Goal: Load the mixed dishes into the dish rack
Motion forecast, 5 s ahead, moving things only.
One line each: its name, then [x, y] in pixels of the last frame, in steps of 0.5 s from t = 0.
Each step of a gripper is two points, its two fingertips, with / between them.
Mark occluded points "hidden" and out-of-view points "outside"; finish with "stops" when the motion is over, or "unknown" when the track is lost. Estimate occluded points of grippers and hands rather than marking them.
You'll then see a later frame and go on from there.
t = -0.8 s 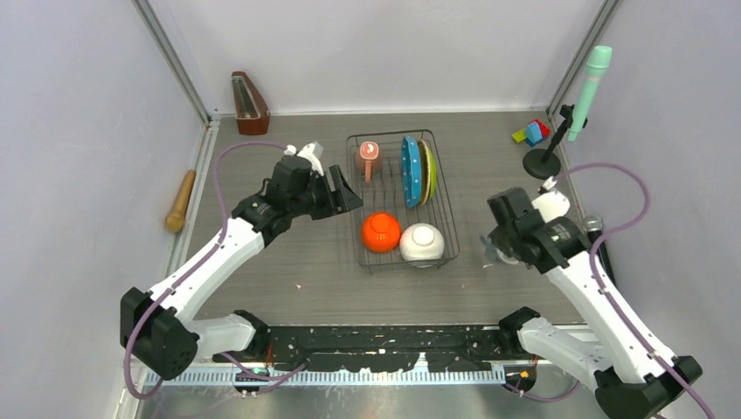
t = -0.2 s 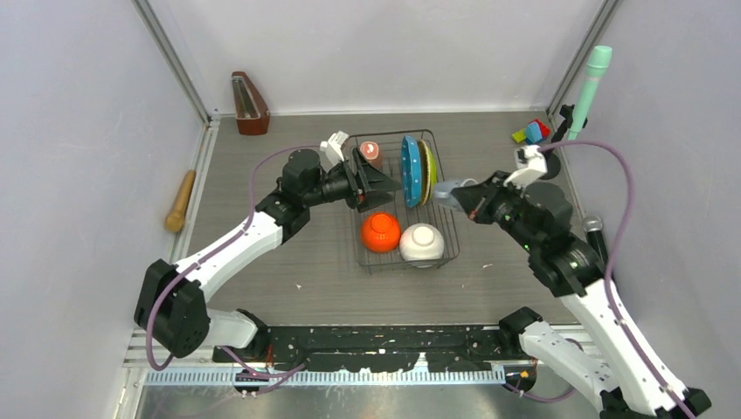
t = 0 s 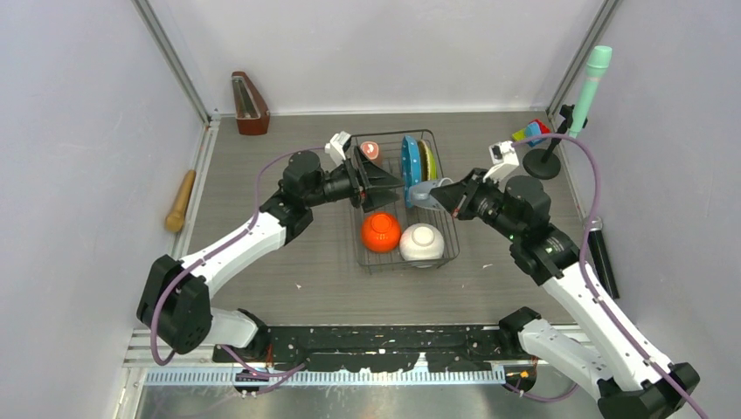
grey-blue mug: [426, 194] [418, 185] [414, 175] [399, 180] [392, 202] [390, 230] [390, 243] [388, 247] stops
robot's left gripper: [400, 196]/[405, 182] [409, 198]/[412, 185] [412, 192]/[412, 189] [395, 199]/[397, 197] [384, 217]/[387, 218] [375, 246]/[378, 248] [373, 256]/[375, 259] [372, 245]/[378, 257] [371, 233]/[383, 250] [313, 195]/[344, 206] [248, 232]/[281, 221]
robot's right gripper: [435, 190]/[435, 190] [421, 180]/[422, 180] [417, 185]/[417, 185] [430, 188]/[447, 186] [451, 189]/[471, 191] [449, 190]/[469, 193] [448, 194]/[468, 196] [446, 197]/[466, 199] [441, 198]/[461, 200] [477, 193]/[511, 205] [505, 217]/[533, 231]

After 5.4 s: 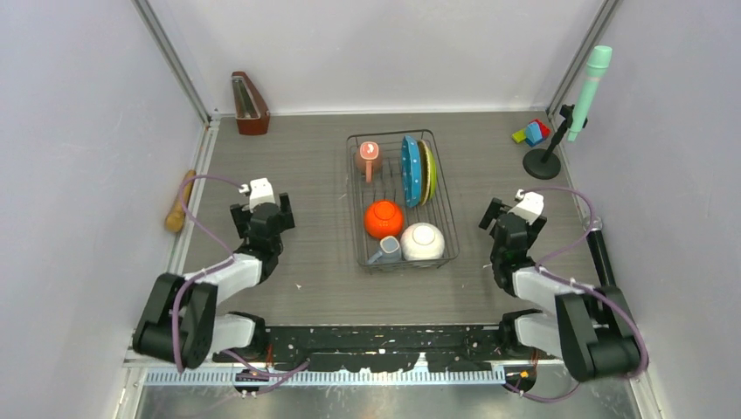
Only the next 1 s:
robot's right gripper: [496, 211]/[525, 223] [501, 196]/[528, 208] [496, 197]/[526, 209]

